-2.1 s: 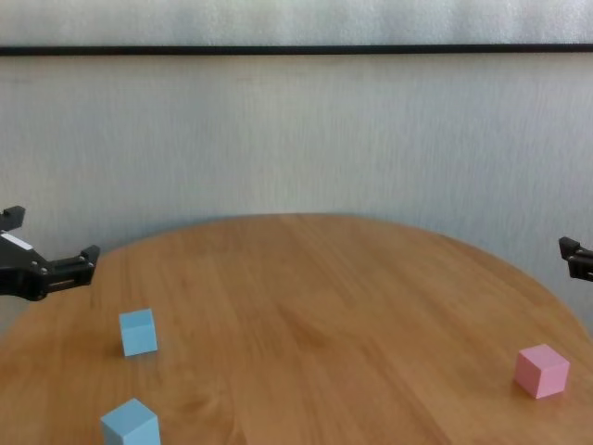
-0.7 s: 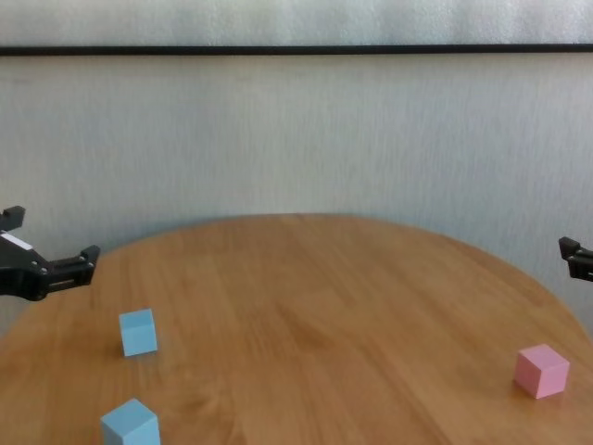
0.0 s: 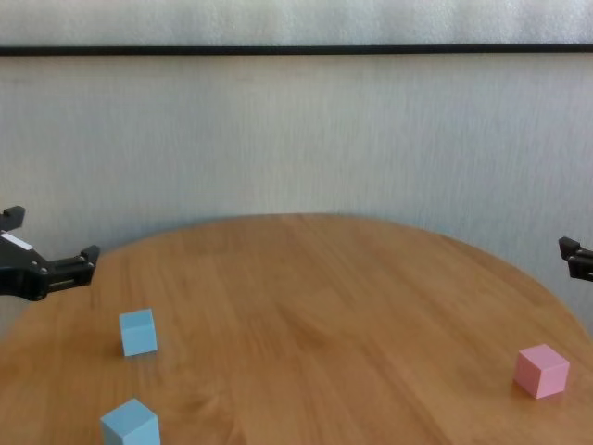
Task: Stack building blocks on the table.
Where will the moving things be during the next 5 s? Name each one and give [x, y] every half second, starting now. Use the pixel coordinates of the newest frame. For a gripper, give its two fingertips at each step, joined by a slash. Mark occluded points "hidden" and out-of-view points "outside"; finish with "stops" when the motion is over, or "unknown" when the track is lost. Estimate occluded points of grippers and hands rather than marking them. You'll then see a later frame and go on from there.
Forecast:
robot's left gripper: [20, 202]/[89, 240] [27, 217]/[95, 252] [52, 262]/[109, 301] [85, 312]/[129, 362] [106, 333]/[151, 379] [112, 347]/[160, 392] [113, 363]/[162, 406] [113, 380]/[162, 422] [113, 398]/[162, 438] stops

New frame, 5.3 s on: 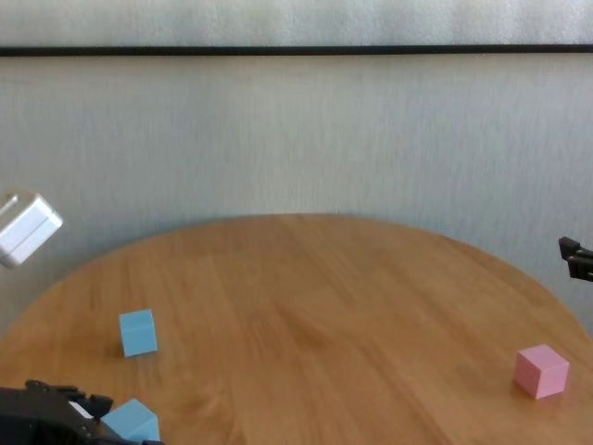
light blue cube: [131, 429] [129, 426] [128, 423] [159, 413] [210, 400] [262, 386] [293, 381] [297, 382] [296, 390] [299, 391] [302, 392]
robot's left gripper: [112, 400]/[158, 439] [119, 406]/[153, 434] [125, 410]/[146, 428] [155, 394]/[174, 411] [227, 372]/[244, 391] [269, 368]/[286, 387] [290, 366]/[307, 385] [295, 366]/[313, 384] [292, 363]/[315, 388] [279, 319]/[319, 355] [189, 204]/[247, 230]

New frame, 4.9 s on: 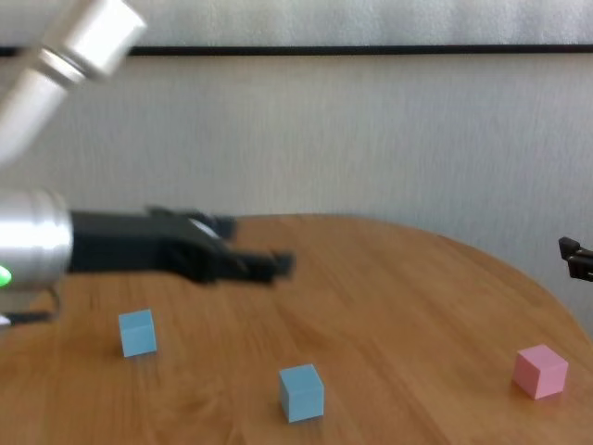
robot's left gripper: [217, 226]/[271, 256] [76, 173]/[145, 188] [42, 182]/[114, 194] [50, 183]/[121, 195] [53, 183]/[124, 196] stops
robot's right gripper: [558, 242]/outside [558, 243]/outside [559, 256]/outside [541, 302]/outside [512, 335]/[582, 315] [498, 355]/[567, 334] [497, 361]/[565, 342] [496, 362]/[564, 343] [500, 359]/[559, 344] [511, 356]/[549, 346] [517, 353]/[543, 346]

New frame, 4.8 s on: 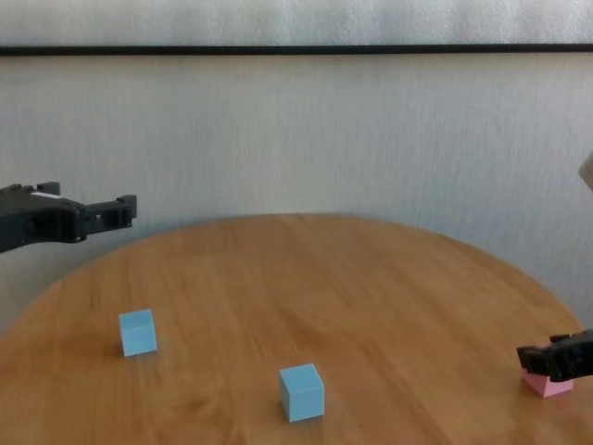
pink cube: [549, 370] [549, 369] [475, 329] [395, 324] [324, 340] [304, 343] [298, 344] [299, 351] stops
robot's right gripper: [516, 354]/[545, 347] [507, 343]/[532, 336] [442, 308]/[465, 299] [357, 306]/[379, 292] [293, 325]/[314, 308] [263, 333]/[285, 316] [265, 337]/[287, 320] [266, 340]/[287, 324] [265, 342]/[287, 326] stops

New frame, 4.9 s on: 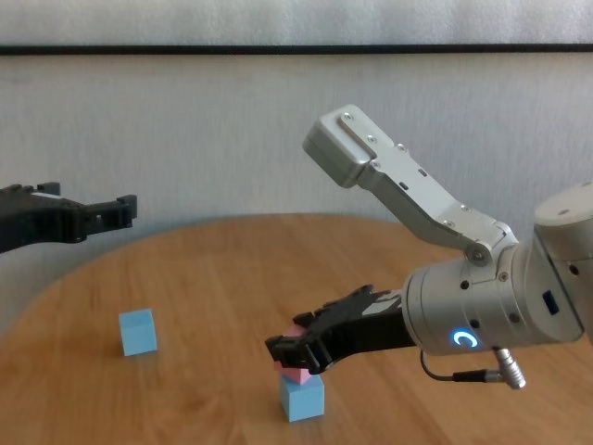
robot's left gripper: [55, 183]/[126, 196] [55, 183]/[126, 196] [55, 183]/[126, 196] [55, 183]/[126, 196] [55, 183]/[126, 196] [60, 188]/[131, 201] [88, 230]/[159, 239] [101, 269]/[173, 279] [95, 281]/[167, 295] [92, 288]/[162, 303] [103, 293]/[171, 307]
robot's right gripper: [266, 345]/[288, 329] [261, 349]/[291, 326] [251, 344]/[300, 309] [282, 260]/[342, 228] [387, 162]/[452, 136] [425, 140]/[492, 110] stops

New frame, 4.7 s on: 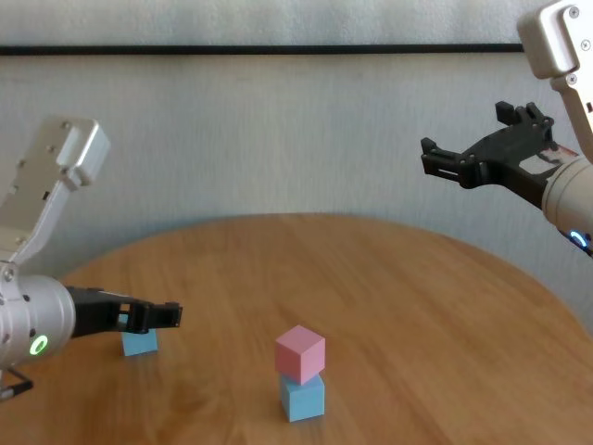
light blue cube: [138, 332] [138, 332] [138, 332] [138, 332] [138, 332] [139, 332] [140, 332] [142, 328] [148, 311] [161, 298] [204, 302]
robot's left gripper: [97, 290]/[166, 305] [105, 296]/[172, 310] [105, 307]/[172, 320] [106, 312]/[173, 324] [106, 315]/[172, 324] [110, 316]/[168, 324] [119, 316]/[160, 322] [122, 314]/[158, 320] [125, 303]/[161, 309] [147, 271]/[181, 281] [188, 254]/[216, 270]

